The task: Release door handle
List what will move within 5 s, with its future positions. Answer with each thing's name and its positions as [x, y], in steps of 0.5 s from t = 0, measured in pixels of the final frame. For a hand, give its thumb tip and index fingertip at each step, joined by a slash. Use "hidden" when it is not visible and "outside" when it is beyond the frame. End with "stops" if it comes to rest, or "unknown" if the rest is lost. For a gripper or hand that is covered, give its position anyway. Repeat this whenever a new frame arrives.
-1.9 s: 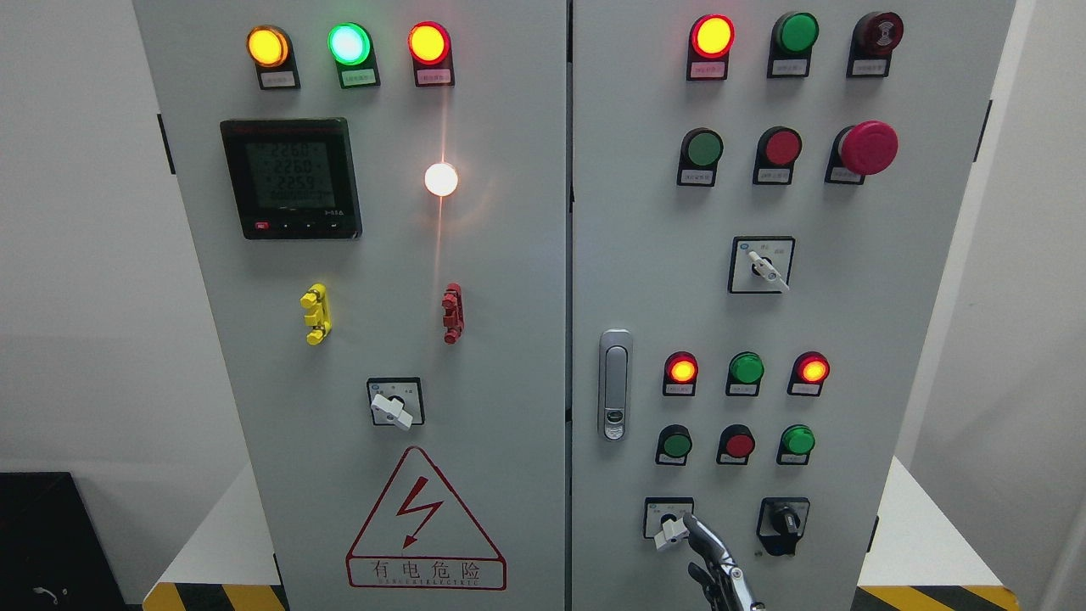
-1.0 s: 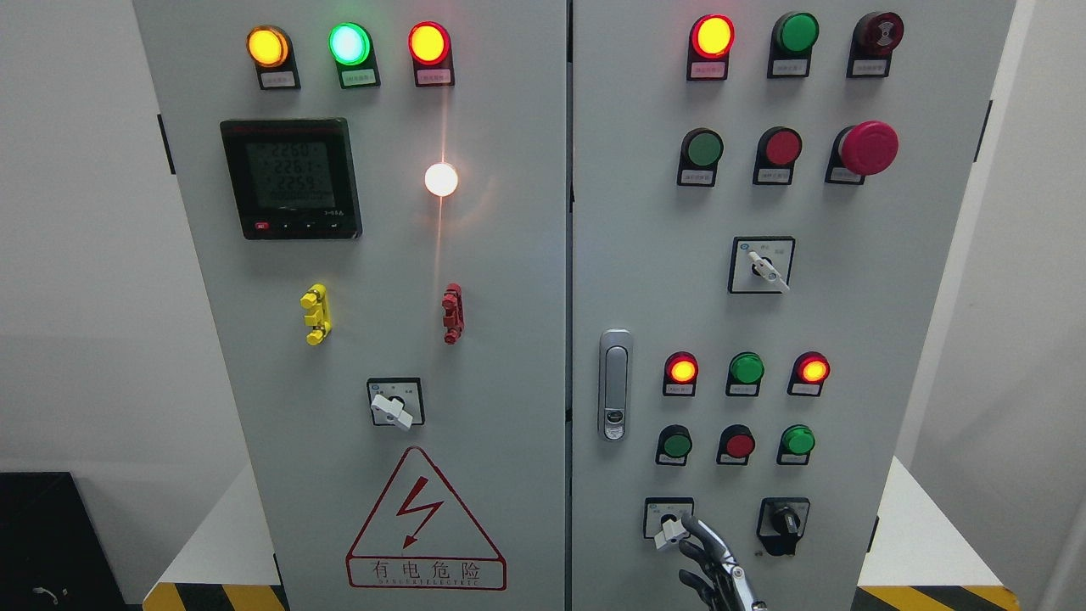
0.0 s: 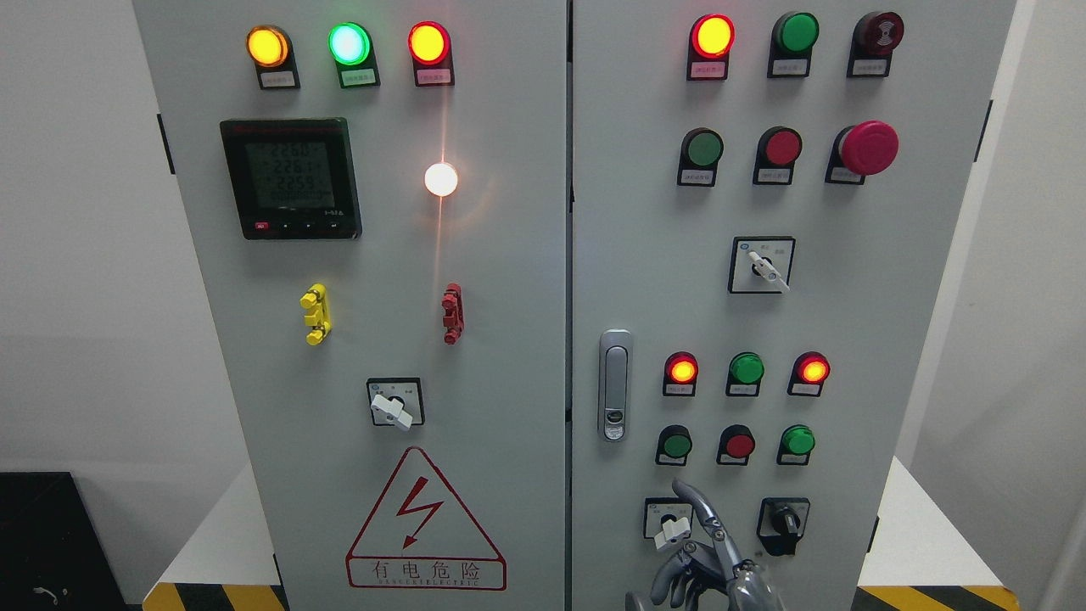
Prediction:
grey robot hand: [631, 596]/[675, 484] [619, 575]/[661, 464] [607, 553]/[646, 444] [597, 533]/[632, 426] [593, 519]/[618, 418] [588, 511]/[613, 413] [579, 508]/[611, 412] stops

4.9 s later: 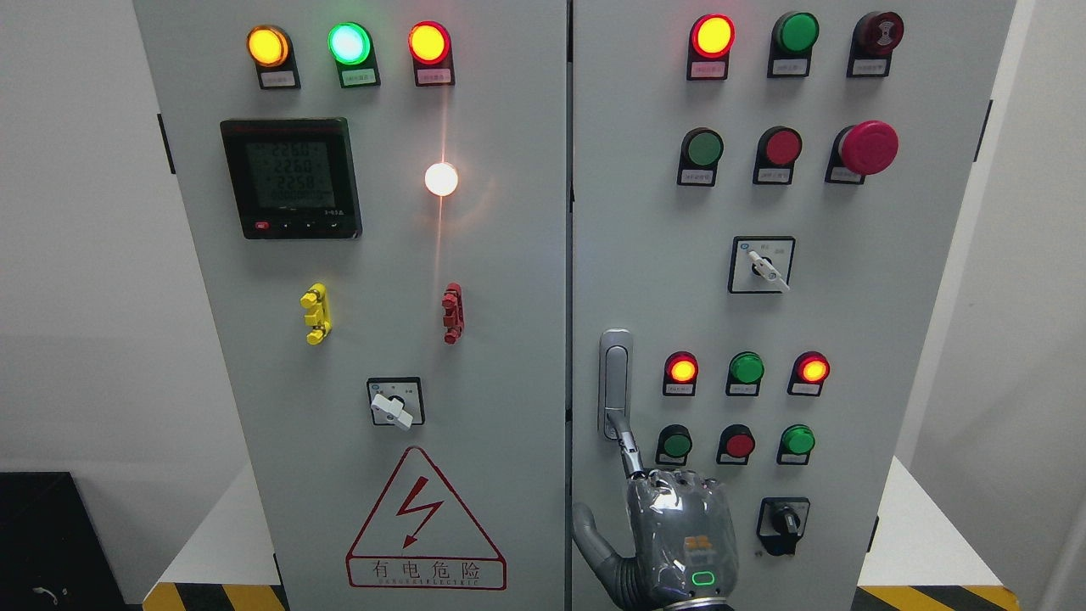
grey robot hand: [579, 506]/[611, 412] [579, 507]/[611, 414] [579, 509]/[611, 414] [579, 512]/[612, 415] [579, 516]/[613, 417] [580, 522]/[613, 421] [580, 524]/[613, 424] [580, 524]/[613, 424] [581, 522]/[613, 428] [584, 520]/[615, 438] [589, 518]/[617, 457]

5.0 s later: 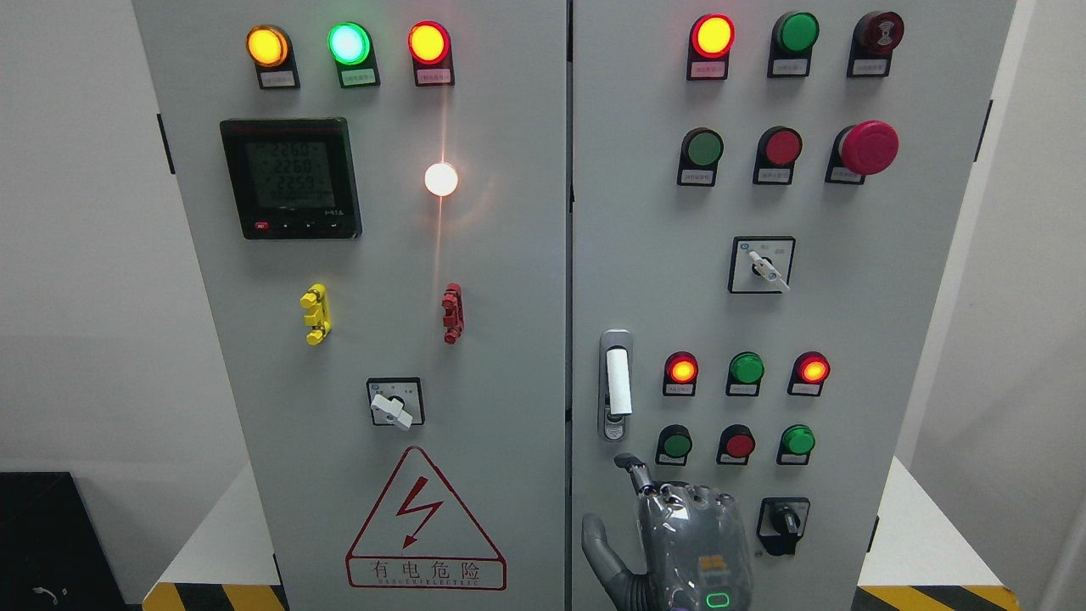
grey robot hand: [589, 518]/[618, 458] [589, 522]/[636, 480] [588, 514]/[647, 484] [586, 493]/[649, 466] [584, 466]/[645, 436] [586, 440]/[645, 411] [588, 424]/[645, 396] [591, 417]/[646, 390] [592, 414]/[646, 388] [592, 409]/[646, 385] [594, 404]/[646, 383]

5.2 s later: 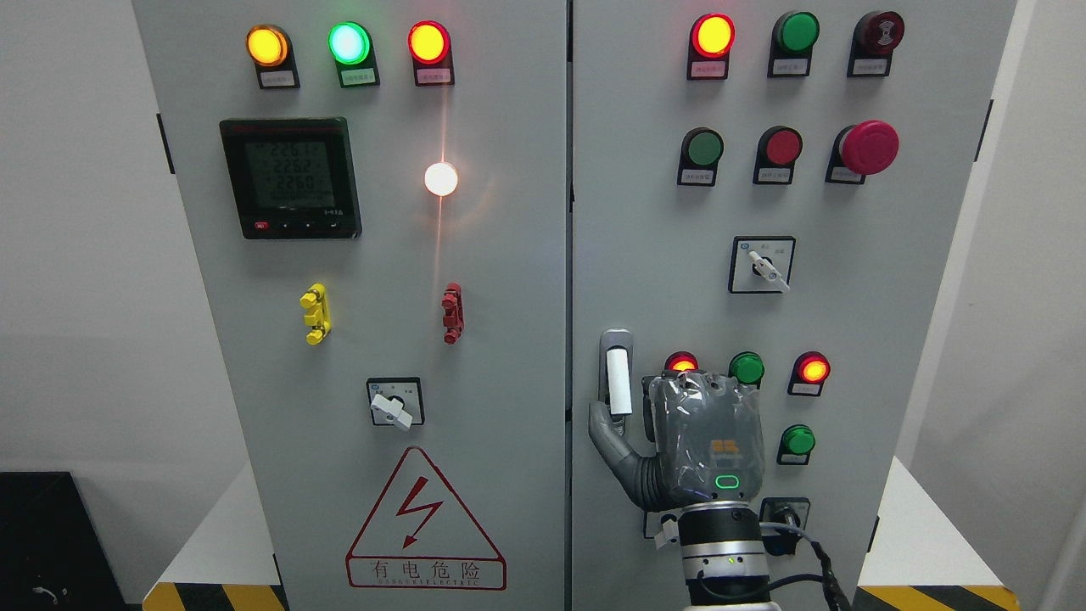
grey robot hand: [596, 402]/[646, 382] [596, 402]/[647, 382] [598, 403]/[649, 383] [599, 404]/[650, 384] [600, 404]/[650, 384] [601, 403]/[650, 383] [602, 401]/[651, 382] [605, 400]/[654, 382] [607, 399]/[656, 382] [612, 398]/[662, 381] [618, 397]/[668, 380]

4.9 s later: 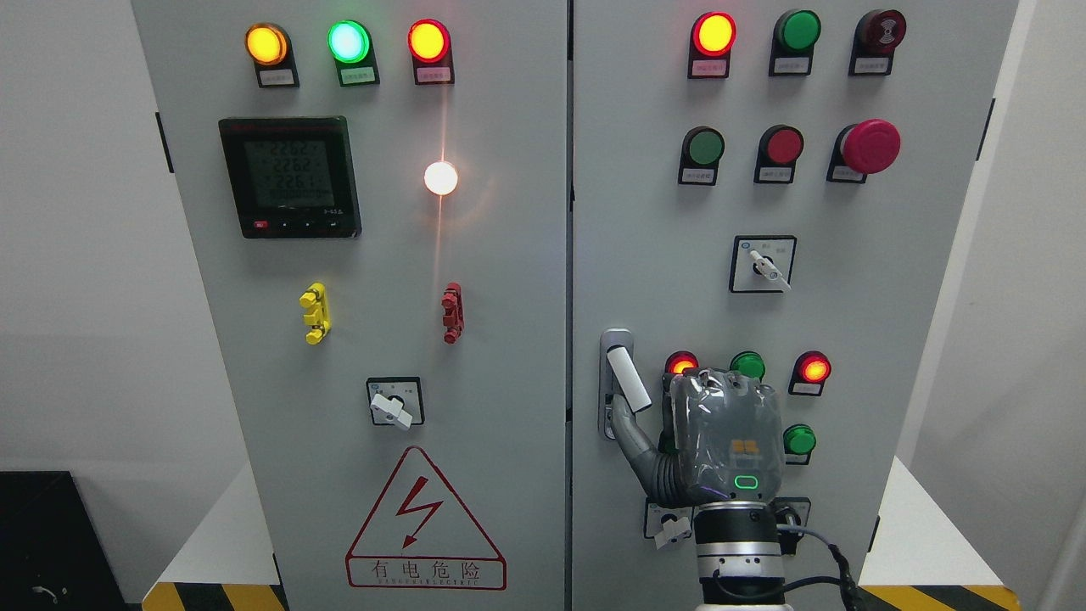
grey robot hand: [616, 397]/[667, 380] [624, 395]/[672, 380] [626, 395]/[674, 380] [629, 394]/[676, 380] [632, 392]/[679, 378] [634, 385]/[682, 376] [636, 385]/[683, 375] [639, 388]/[687, 376] [644, 389]/[691, 377] stops

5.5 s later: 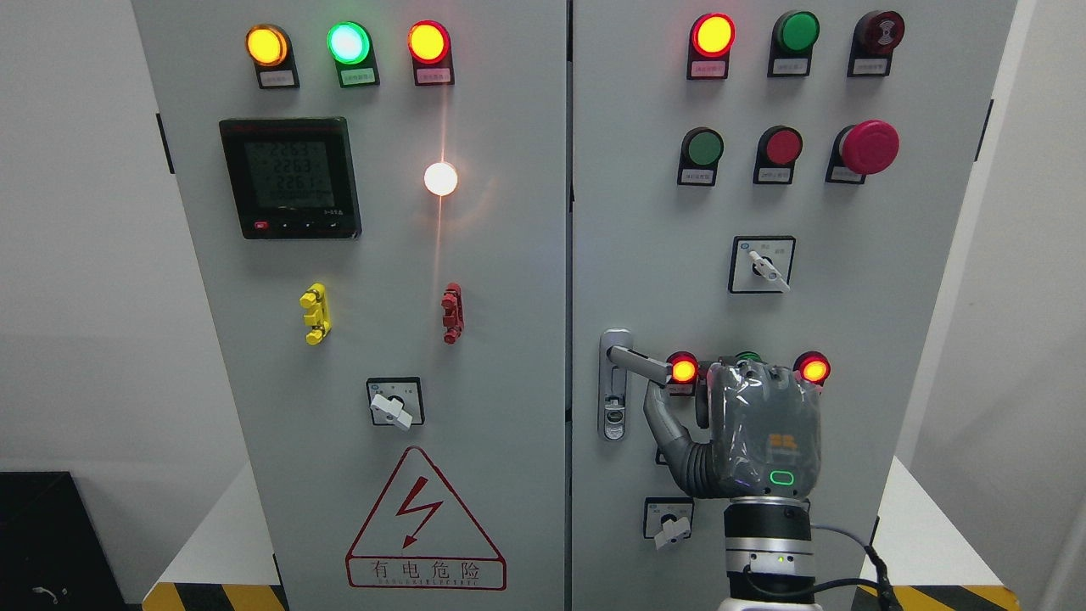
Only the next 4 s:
grey robot hand: [653, 384]/[701, 372] [654, 382]/[701, 370] [655, 382]/[702, 370] [656, 381]/[704, 371] [658, 384]/[706, 377] [655, 405]/[704, 397] [650, 456]/[694, 444] [680, 493]/[707, 451] [720, 497]/[763, 408]

